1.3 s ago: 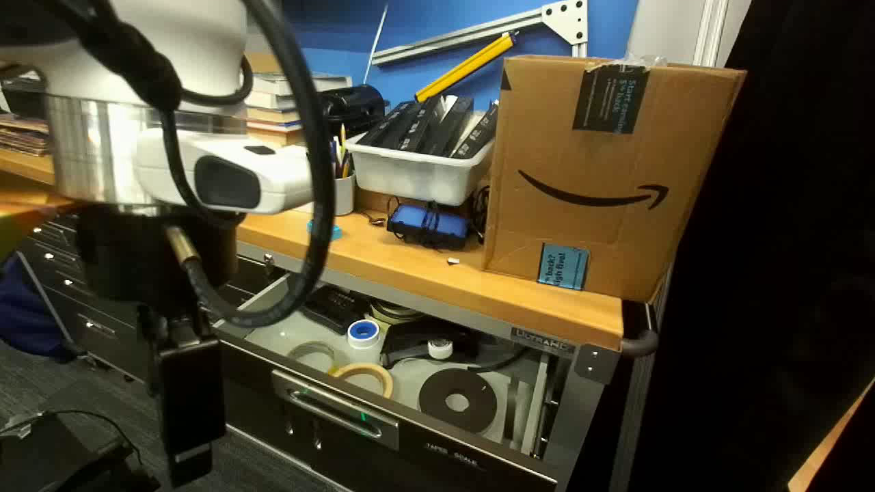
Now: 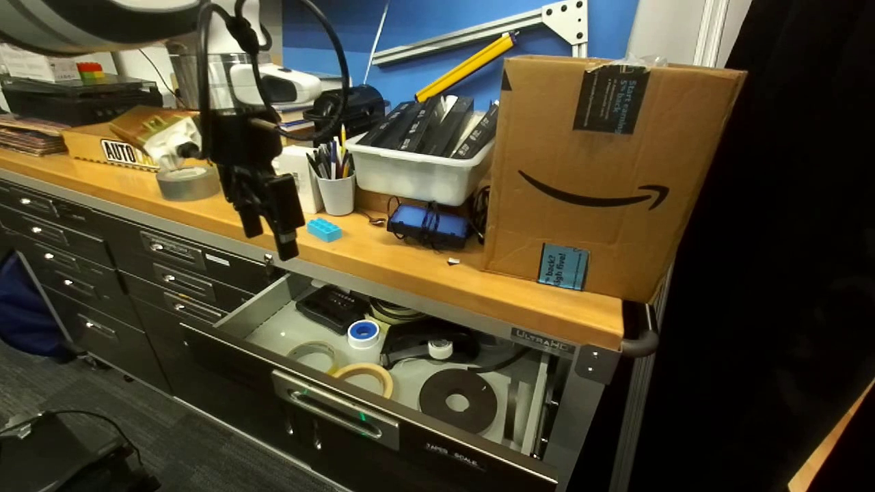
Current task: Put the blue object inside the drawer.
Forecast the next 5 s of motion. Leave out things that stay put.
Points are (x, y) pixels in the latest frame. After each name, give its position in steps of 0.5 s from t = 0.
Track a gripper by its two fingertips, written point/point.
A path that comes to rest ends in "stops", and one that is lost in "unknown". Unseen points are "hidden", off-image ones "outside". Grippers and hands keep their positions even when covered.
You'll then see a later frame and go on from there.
blue toy brick: (324, 230) (324, 230) (324, 230) (322, 232) (313, 245) (305, 261) (302, 326) (307, 354) (309, 361) (309, 361) hidden
black drawer with metal handle: (379, 374) (379, 374) (379, 374) (379, 374) (379, 374) (379, 374) (379, 374) (379, 374) (379, 374) (379, 373) (391, 358)
gripper: (290, 257)/(257, 237) (321, 245)/(290, 229) (332, 245)/(302, 232) (333, 244)/(302, 231) (336, 240)/(312, 230) (321, 271)/(293, 261) (315, 347)/(290, 330) (323, 352)/(297, 326) (288, 379)/(249, 351) (265, 451)/(221, 421) (287, 433)/(261, 404)

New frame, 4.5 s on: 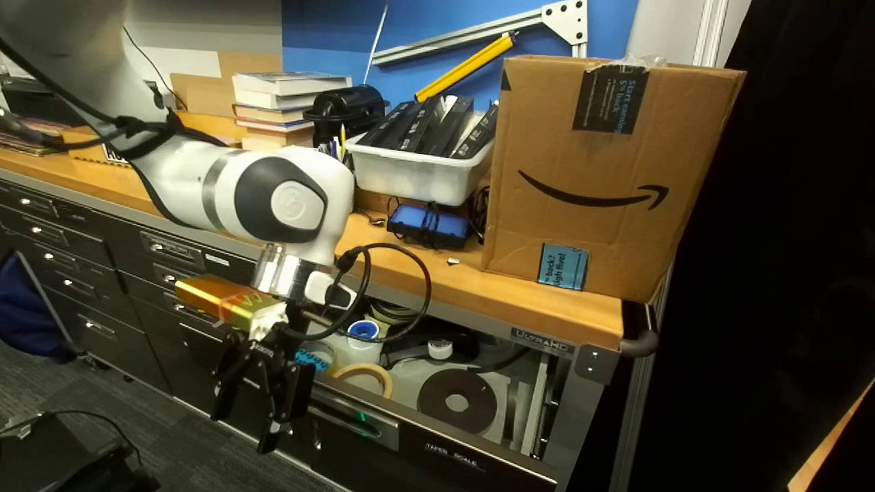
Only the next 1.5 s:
black drawer with metal handle: (379, 374) (390, 359) (402, 343) (413, 328)
gripper: (264, 448)/(220, 419) (285, 436)/(257, 407) (317, 379)/(298, 354) (344, 340)/(329, 321)

